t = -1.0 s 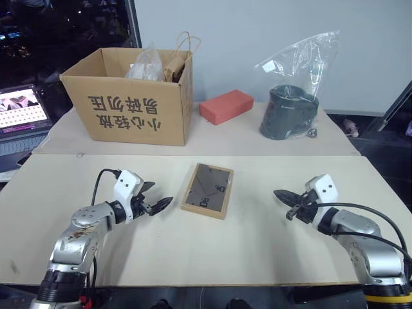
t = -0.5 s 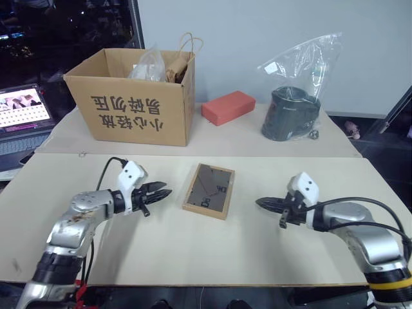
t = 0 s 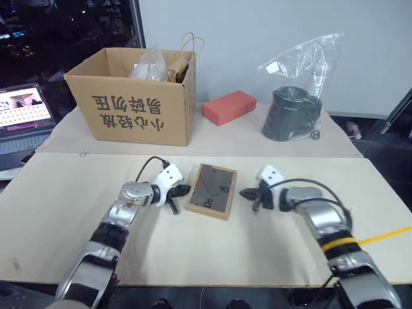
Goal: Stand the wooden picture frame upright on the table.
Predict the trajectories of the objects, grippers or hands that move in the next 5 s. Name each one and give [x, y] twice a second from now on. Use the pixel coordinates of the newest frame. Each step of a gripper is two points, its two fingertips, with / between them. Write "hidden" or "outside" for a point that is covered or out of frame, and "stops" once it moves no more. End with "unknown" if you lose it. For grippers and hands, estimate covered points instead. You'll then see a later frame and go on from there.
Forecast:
wooden picture frame: [212, 191] [206, 206] [202, 211] [203, 211] [205, 210] [205, 208] [204, 202] [205, 195] [213, 198] [216, 209] [210, 204]
left gripper: [191, 189]/[190, 187] [192, 212]/[191, 210] [174, 214]/[173, 212] [158, 208]/[156, 210] [197, 216]/[190, 220] [206, 213]/[199, 220] [198, 208]/[194, 213] [197, 203]/[194, 207] [203, 209]/[199, 213] [205, 216]/[202, 219] [199, 209]/[196, 212]
right gripper: [239, 193]/[241, 192] [227, 212]/[228, 210] [224, 244]/[225, 243] [247, 231]/[249, 230] [236, 220]/[237, 219] [226, 223]/[227, 221] [235, 205]/[236, 204] [238, 184]/[242, 180] [217, 196]/[226, 184] [206, 216]/[222, 192] [223, 211]/[238, 185]

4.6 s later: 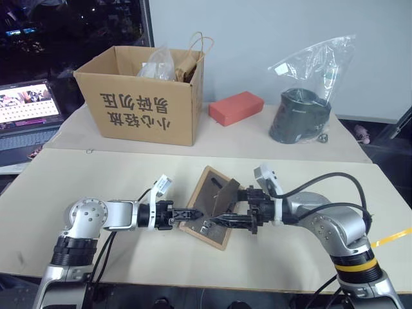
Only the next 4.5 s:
wooden picture frame: [214, 208] [209, 202] [203, 196] [210, 193] [218, 194] [215, 192] [225, 158] [236, 148] [239, 159] [239, 167]
left gripper: [203, 214]/[200, 217] [198, 207]/[195, 210] [193, 200]/[190, 202] [200, 195]/[198, 198] [208, 195]/[205, 199] [202, 192]/[197, 199] [173, 179]/[162, 177] [164, 189]/[152, 176] [166, 206]/[155, 187] [166, 204]/[154, 186]
right gripper: [209, 220]/[225, 194] [229, 207]/[243, 182] [248, 195]/[261, 170] [242, 192]/[249, 169] [236, 187]/[242, 168] [235, 180]/[239, 171] [238, 170]/[242, 161] [238, 172]/[242, 167] [235, 185]/[238, 184] [231, 199]/[235, 196]

